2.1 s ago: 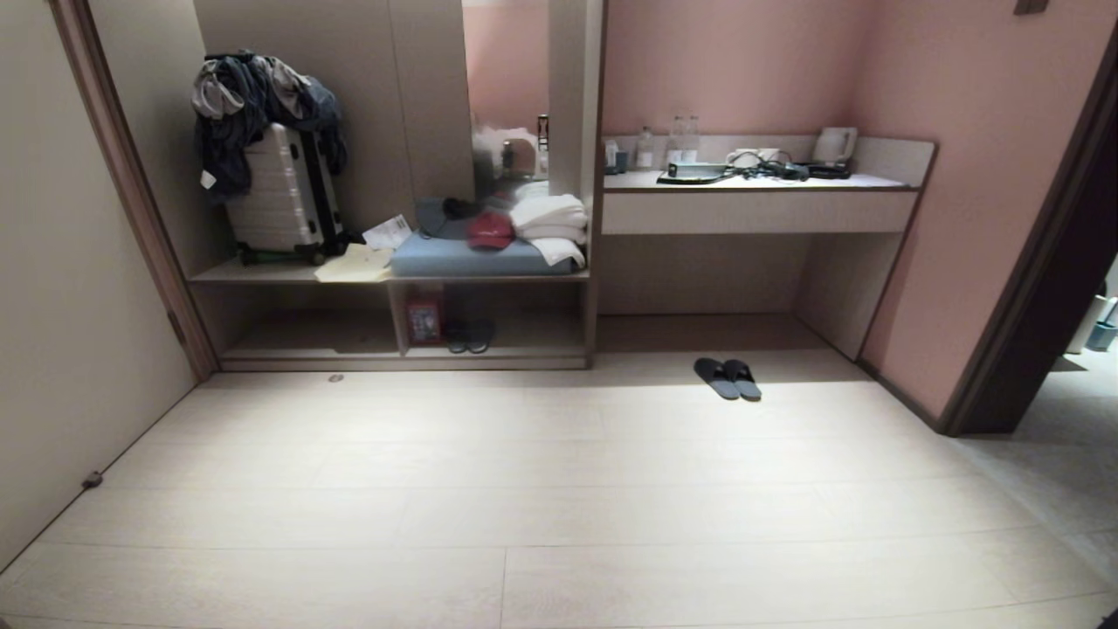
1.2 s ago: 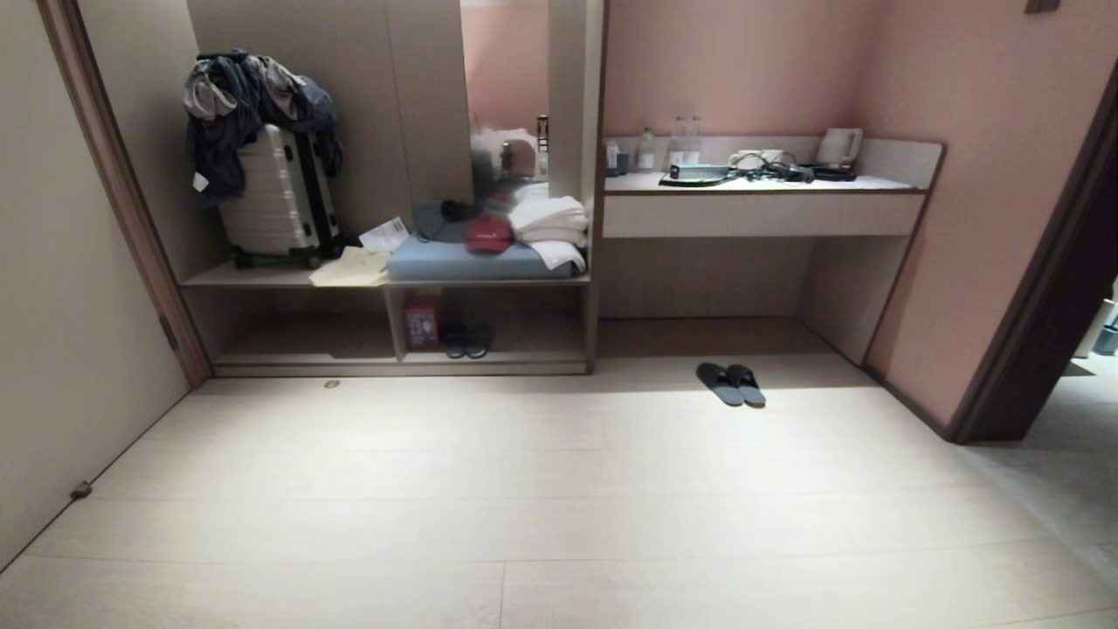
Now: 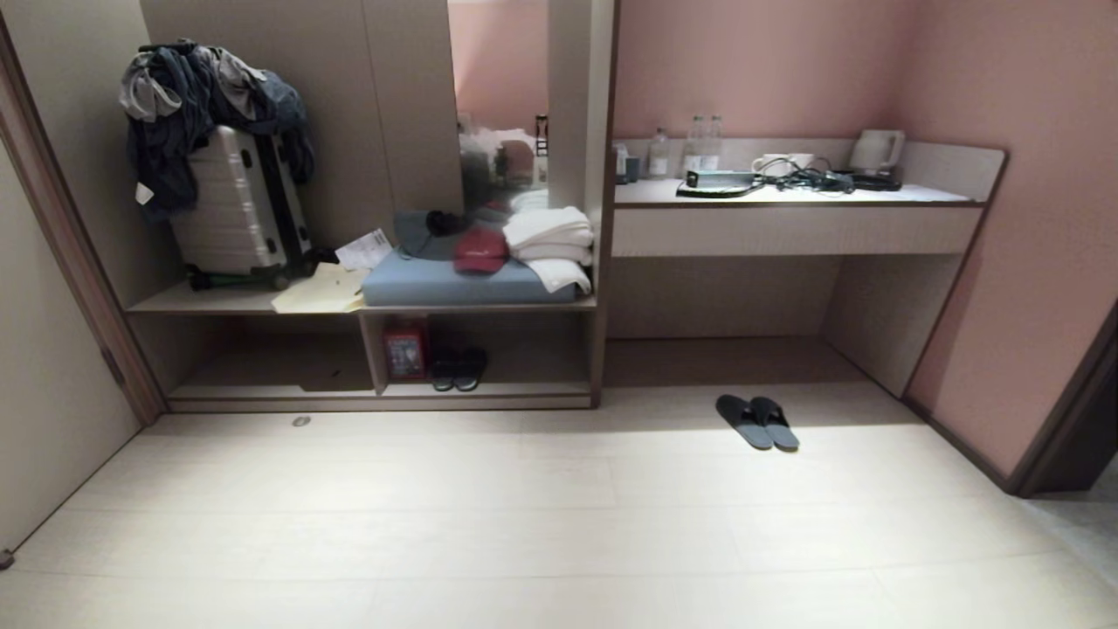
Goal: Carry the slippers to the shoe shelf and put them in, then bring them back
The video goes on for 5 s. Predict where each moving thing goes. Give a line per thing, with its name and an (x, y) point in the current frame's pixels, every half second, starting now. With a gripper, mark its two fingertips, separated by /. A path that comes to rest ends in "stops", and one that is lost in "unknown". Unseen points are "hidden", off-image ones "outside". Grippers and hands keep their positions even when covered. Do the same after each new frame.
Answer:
dark grey slipper: (744, 421) (756, 440) (769, 461) (786, 486) (804, 515) (824, 547) (841, 575) (848, 585) (838, 586) (804, 588) (763, 590)
dark grey slipper: (774, 423) (787, 442) (804, 463) (823, 489) (843, 518) (865, 549) (886, 577) (895, 587) (884, 588) (850, 591) (811, 593)

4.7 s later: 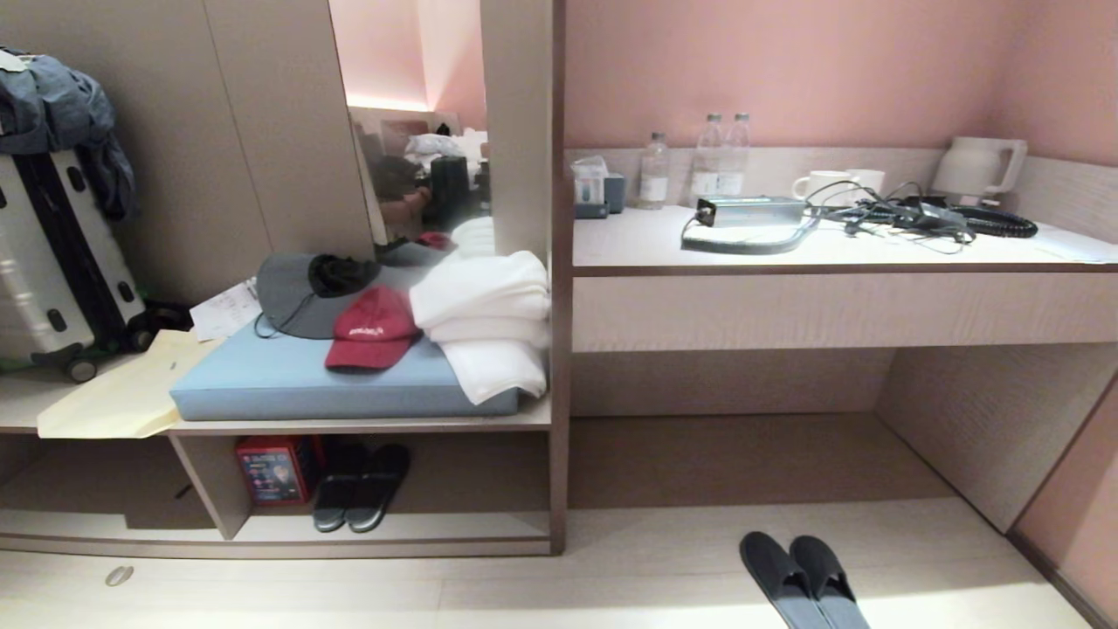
dark grey slipper: (784, 589) (743, 590) (713, 592) (684, 593) (662, 587) (663, 562) (664, 536) (666, 509) (668, 483) (673, 458) (677, 432)
dark grey slipper: (832, 592) (792, 594) (761, 595) (731, 597) (710, 591) (711, 566) (713, 541) (715, 515) (718, 490) (724, 464) (731, 439)

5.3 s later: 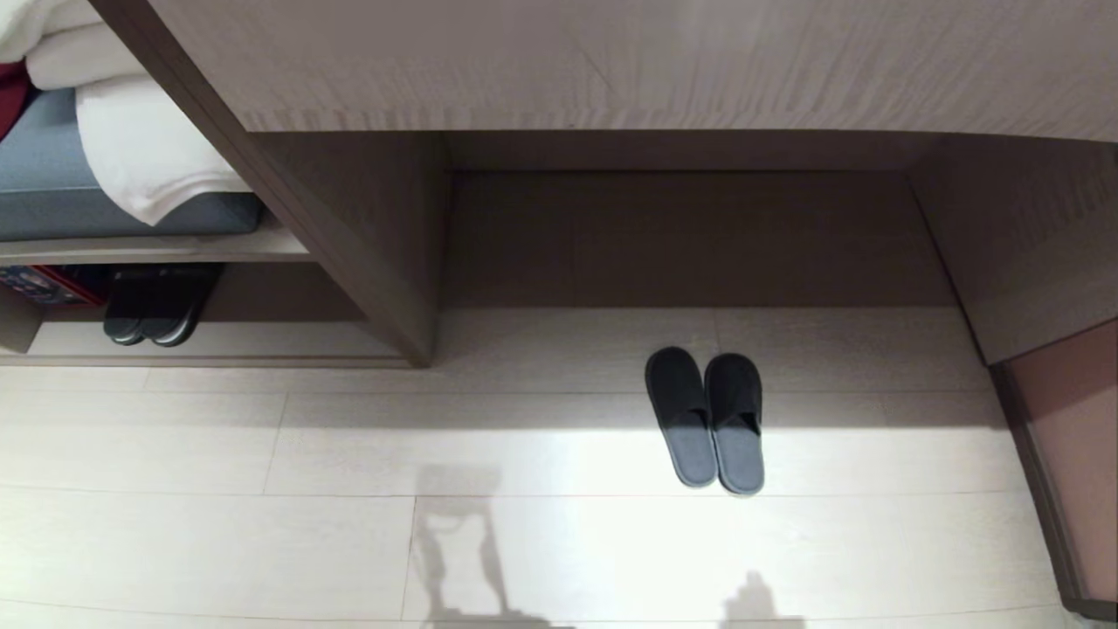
dark grey slipper: (680, 416) (688, 391) (696, 367) (708, 342) (725, 316) (743, 290) (749, 283) stops
dark grey slipper: (735, 423) (745, 398) (758, 375) (776, 351) (800, 325) (825, 300) (833, 294) stops
robot's right gripper: outside outside outside outside outside outside outside (986, 394)/(988, 393) (840, 351)/(886, 341) (791, 346)/(855, 333) (772, 311)/(844, 302)

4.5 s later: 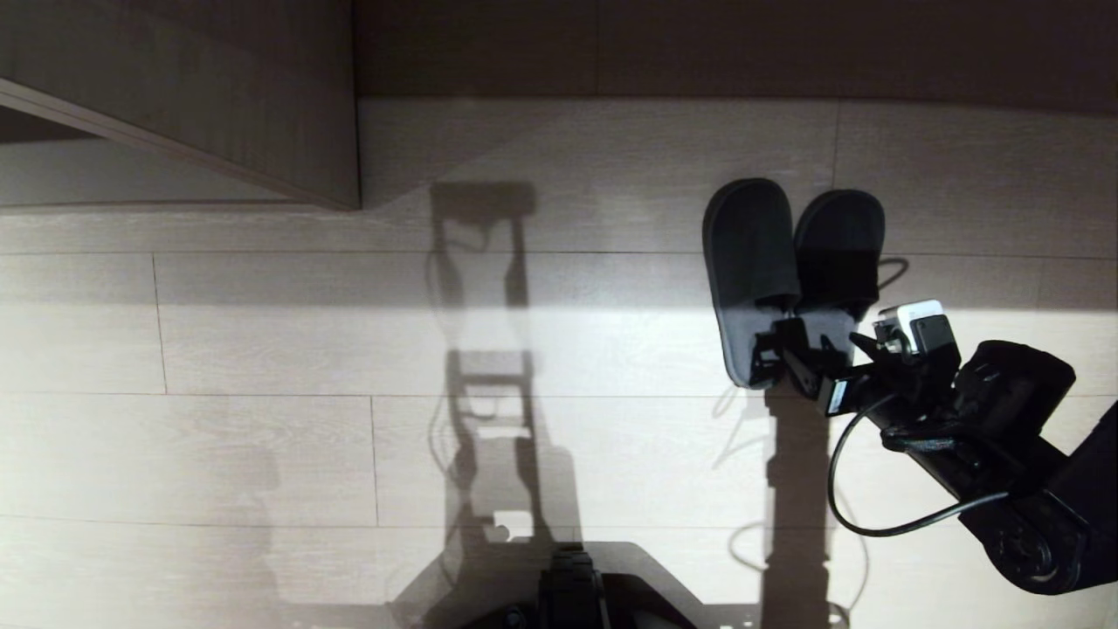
dark grey slipper: (749, 283) (749, 283) (749, 283) (749, 283) (751, 283) (766, 285) (823, 282) (906, 291) (1071, 365) (1082, 545) (1083, 627)
dark grey slipper: (833, 294) (834, 292) (835, 290) (833, 285) (834, 283) (847, 283) (916, 279) (971, 276) hidden hidden hidden
robot's right gripper: (793, 346)/(857, 334) (773, 314)/(845, 304) (764, 286)/(839, 279) (762, 275)/(837, 269) (770, 267)/(823, 264) (797, 269)/(800, 269) (832, 251)/(835, 251) (941, 255)/(945, 254) outside outside outside

